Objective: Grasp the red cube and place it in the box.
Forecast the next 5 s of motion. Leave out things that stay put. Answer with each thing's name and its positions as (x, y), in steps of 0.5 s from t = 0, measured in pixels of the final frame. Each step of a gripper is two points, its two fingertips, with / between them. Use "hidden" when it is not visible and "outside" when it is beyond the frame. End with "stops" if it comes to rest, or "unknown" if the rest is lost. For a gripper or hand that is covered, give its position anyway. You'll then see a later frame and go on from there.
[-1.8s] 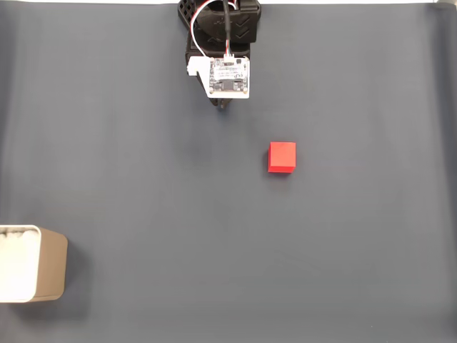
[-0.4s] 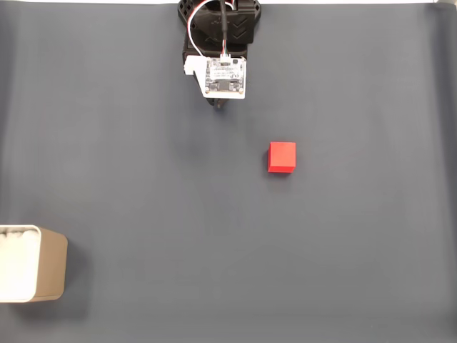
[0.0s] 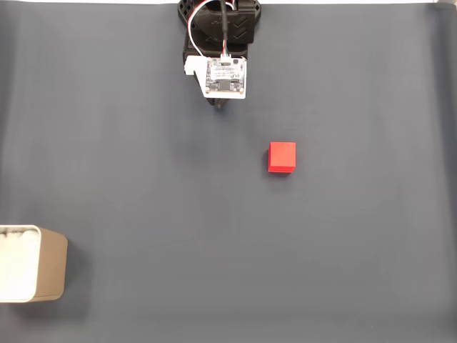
black robot gripper: (213, 105)/(218, 108) (213, 105)/(218, 108) (213, 106)/(218, 109) (212, 112)/(218, 114) (214, 114)/(221, 117) (222, 111)/(229, 113) (235, 108)/(249, 109) (253, 107)/(281, 107) (266, 110)/(306, 108) (265, 126)/(307, 122) (264, 143)/(307, 136)

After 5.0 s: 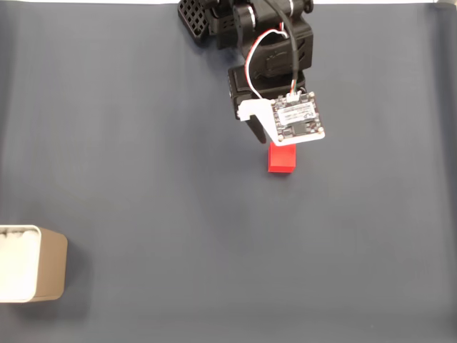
black robot gripper: (264, 143)/(307, 136) (261, 148)/(306, 141) (262, 151)/(305, 145) (263, 153)/(306, 147) (265, 154)/(307, 149) (266, 157)/(308, 152) (267, 159)/(308, 154) (268, 162)/(301, 157) (266, 162)/(294, 158) (259, 158)/(289, 155) (252, 154)/(283, 152)

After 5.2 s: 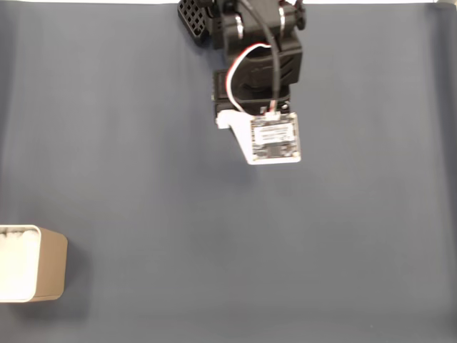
red cube: hidden (188, 162) (164, 180) (132, 196) (100, 210) (68, 224) (49, 232) (31, 239) (18, 246) (10, 257) (3, 259)
black robot gripper: (249, 152)/(281, 151) (185, 161)/(221, 168) (148, 181)/(184, 192) (116, 193)/(151, 209) (85, 203)/(119, 224) (54, 212)/(86, 239) (35, 219)/(65, 248) (16, 226)/(44, 256) (3, 232)/(27, 263) (0, 242)/(17, 274) (0, 244)/(3, 279)

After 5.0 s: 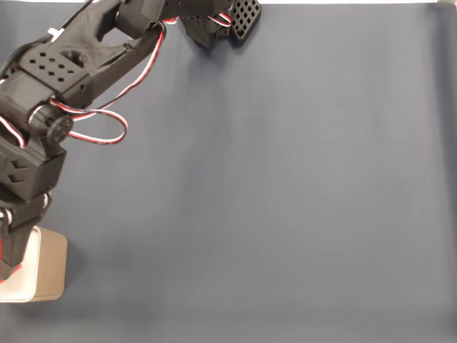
red cube: (3, 259) (1, 257) (0, 254) (16, 257) (23, 258) stops
black robot gripper: (0, 244)/(3, 279) (0, 239)/(0, 272) (0, 235)/(0, 269) (0, 236)/(8, 284) (0, 235)/(8, 280) (0, 234)/(5, 262) (0, 233)/(1, 244) (50, 225)/(53, 232) (112, 216)/(119, 222) (172, 196)/(181, 200) (200, 145)/(208, 148)

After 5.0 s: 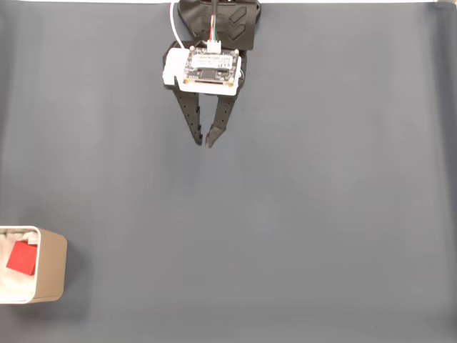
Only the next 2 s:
black robot gripper: (200, 145)/(208, 148) (206, 128)/(214, 130) (210, 115)/(216, 118) (212, 108)/(218, 111) (213, 106)/(218, 109)

